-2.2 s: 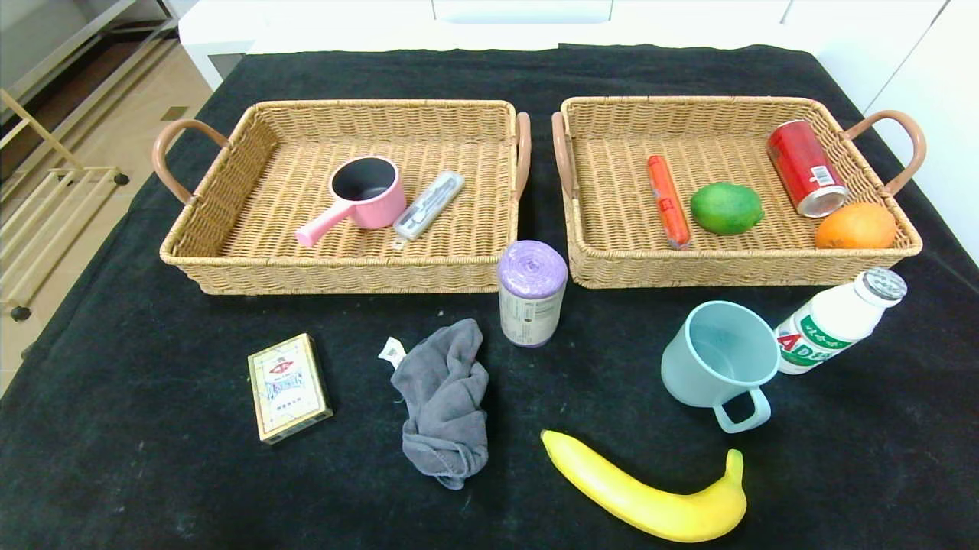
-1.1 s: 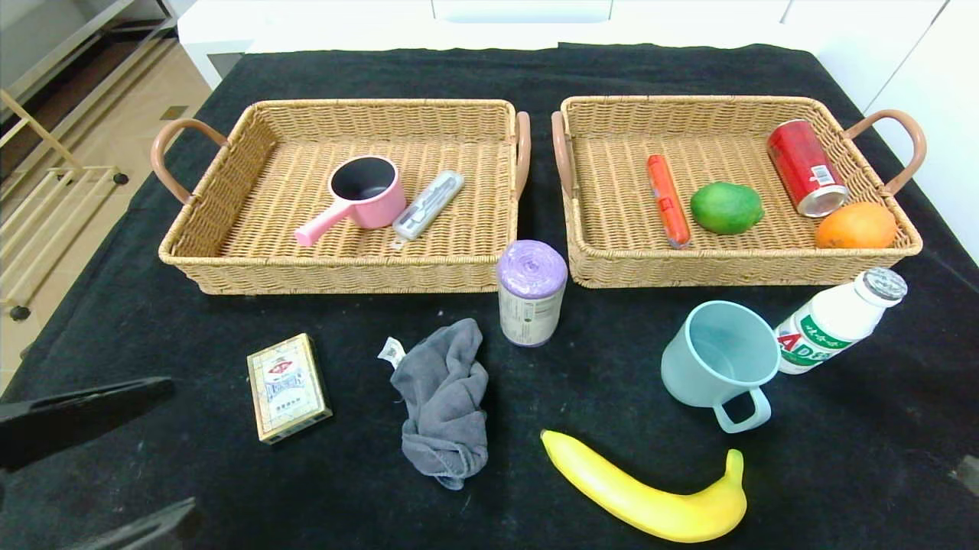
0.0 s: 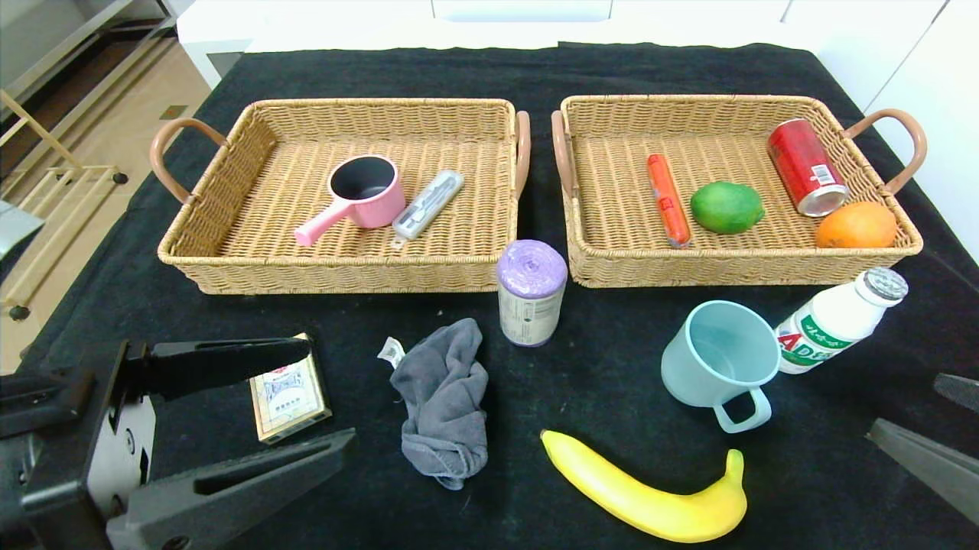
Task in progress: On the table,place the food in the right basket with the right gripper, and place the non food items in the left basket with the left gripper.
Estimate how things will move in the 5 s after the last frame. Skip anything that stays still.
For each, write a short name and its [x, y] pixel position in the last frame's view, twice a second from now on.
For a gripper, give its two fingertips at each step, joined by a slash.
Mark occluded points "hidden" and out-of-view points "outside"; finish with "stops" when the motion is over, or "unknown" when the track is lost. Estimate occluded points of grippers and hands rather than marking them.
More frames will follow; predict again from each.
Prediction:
white AD milk bottle: [832, 322] [832, 322] [832, 322] [832, 322] [832, 322] [834, 322] [835, 323] [850, 319] [874, 247] [884, 175] [856, 159]
left gripper: [309, 345]/[355, 435] [302, 345]/[346, 437] [299, 346]/[344, 438] [294, 341]/[338, 437] stops
right gripper: [869, 431]/[935, 382] [893, 404]/[976, 382] [837, 354]/[931, 348] [794, 317]/[890, 322] [780, 309]/[875, 316] [793, 312]/[862, 316] [800, 313]/[857, 317] [813, 310]/[869, 312] [838, 237]/[889, 238] [850, 164]/[897, 165] [825, 147]/[873, 149]

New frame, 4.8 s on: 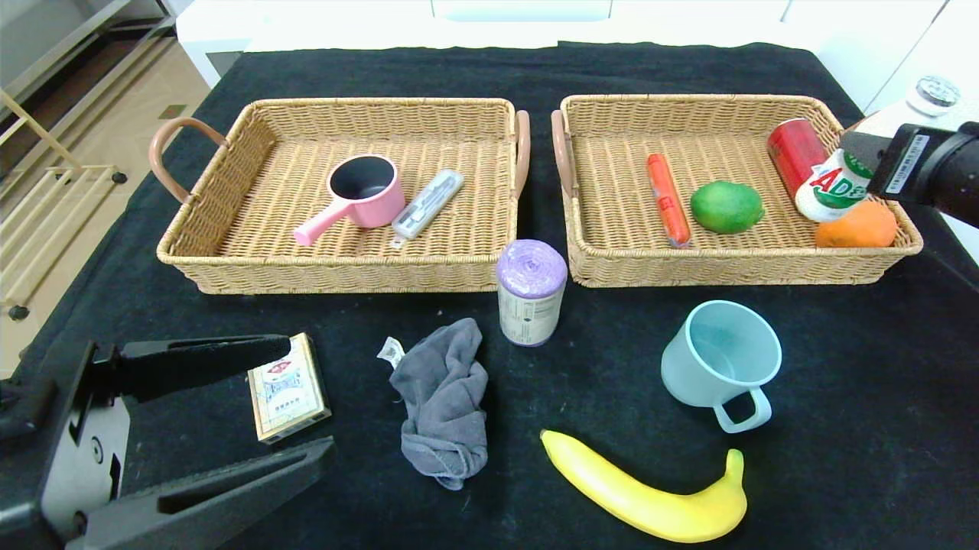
white AD milk bottle: [872, 153] [832, 167] [818, 177] [807, 186] [798, 192] stops
left gripper: [291, 342]/[333, 442] [292, 342]/[335, 442] [293, 343]/[336, 443] [293, 344]/[337, 444] [294, 346]/[338, 445] [295, 348]/[339, 448] [295, 350]/[340, 450] [294, 347]/[342, 441] [293, 343]/[345, 430] [291, 338]/[346, 420] [270, 328]/[328, 412]
right gripper: [840, 141]/[887, 144] [804, 156]/[853, 157] [796, 164]/[848, 163] [790, 171]/[846, 170] [794, 198]/[855, 192] [824, 281]/[897, 258] [854, 365]/[938, 324] [835, 396]/[907, 364] [809, 419]/[865, 400] [782, 443]/[823, 434] [735, 482]/[779, 441]

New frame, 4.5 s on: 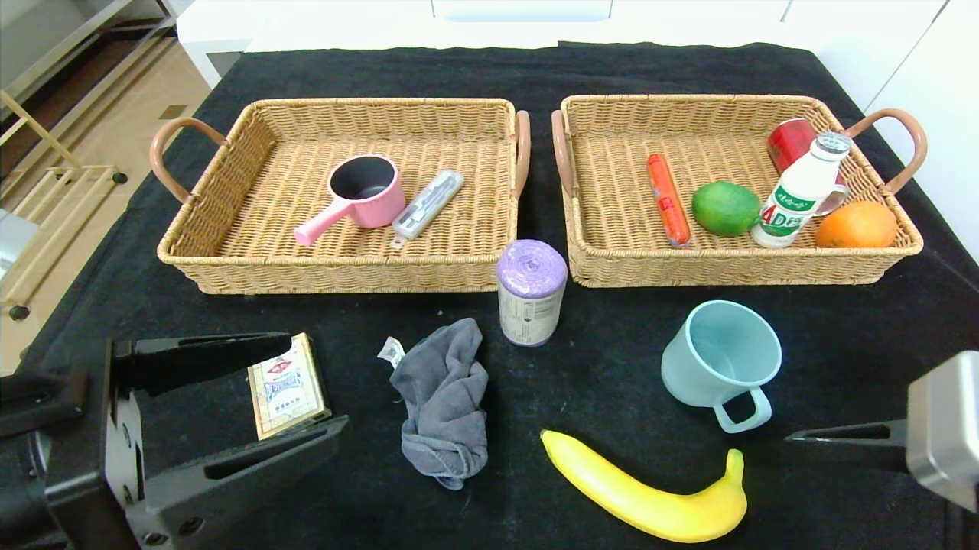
left gripper: [292, 339]/[347, 420] [271, 328]/[329, 413] [250, 318]/[312, 405] [241, 313]/[303, 403] stops
right gripper: [785, 440]/[826, 434] [738, 479]/[781, 441] [692, 519]/[737, 448] [652, 537]/[702, 453] [634, 537]/[686, 455] [626, 536]/[678, 455] [624, 534]/[676, 454] [626, 532]/[670, 462] [632, 524]/[661, 480] [633, 524]/[659, 484] [639, 531]/[665, 491]

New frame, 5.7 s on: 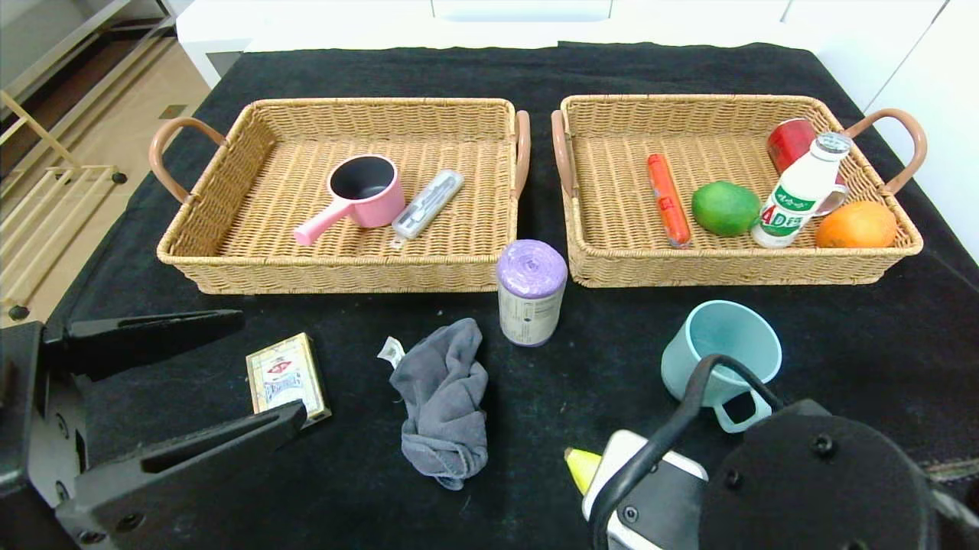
yellow banana: [670, 519] [704, 482] [753, 403] [740, 330] [728, 258] [714, 188] [694, 174] [673, 160] [652, 191] [606, 202] [603, 206]
right gripper: [655, 547]/[684, 504] [675, 501]/[709, 460] [705, 425]/[751, 377] [694, 343]/[739, 304] [682, 262]/[727, 230] [670, 186]/[715, 161] [652, 174]/[696, 151] [633, 163]/[677, 141] [618, 164]/[684, 133] [608, 161]/[685, 123] [611, 170]/[685, 128]

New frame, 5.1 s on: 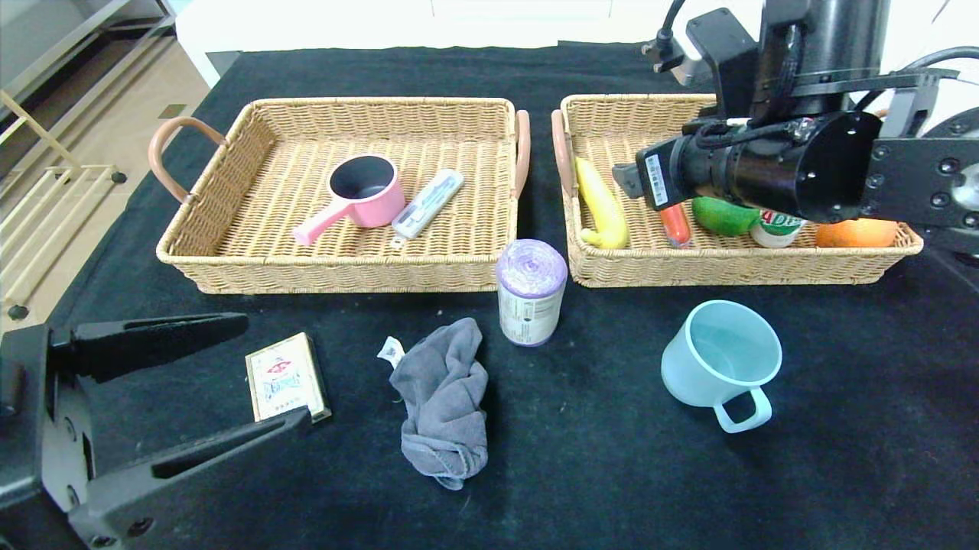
light blue mug: [720, 361] [720, 361] [720, 361] [720, 361] [720, 361] [720, 361] [723, 362] [727, 365] [730, 374] [728, 372] [690, 365]
right gripper: [612, 171]/[685, 128] [659, 224]/[723, 177] [728, 266]/[799, 235] [767, 309]/[840, 288] [753, 346]/[824, 325] [731, 363]/[803, 344] [730, 369]/[790, 353] [747, 376]/[780, 365] [756, 376]/[771, 370] [753, 373]/[770, 367] [715, 366]/[734, 362]

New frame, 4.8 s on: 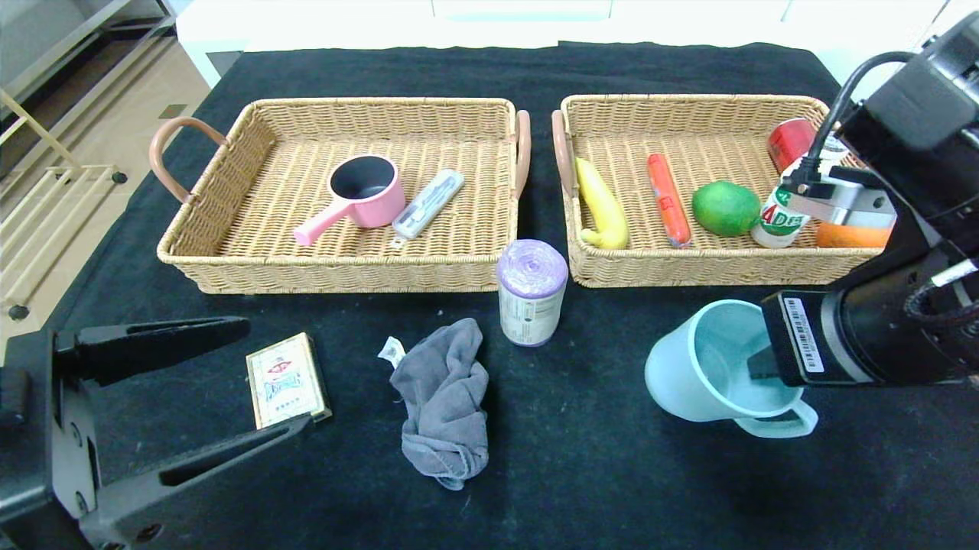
light blue mug: [725, 365] [638, 365] [599, 391] [574, 412] stops
left gripper: [249, 324]/[309, 419] [249, 324]/[312, 414] [251, 326]/[314, 415] [252, 327]/[315, 416] [253, 328]/[316, 418] [255, 330]/[317, 420] [260, 333]/[321, 423] [266, 336]/[329, 426] [268, 337]/[331, 424] stops
right gripper: [748, 367]/[768, 362] [666, 365]/[683, 361] [624, 390]/[640, 386] [596, 410]/[612, 405] [585, 415]/[621, 404] [572, 405]/[642, 383] [596, 401]/[679, 367] [656, 423]/[749, 369] [684, 430]/[739, 363] [718, 475]/[742, 371] [731, 474]/[751, 363]

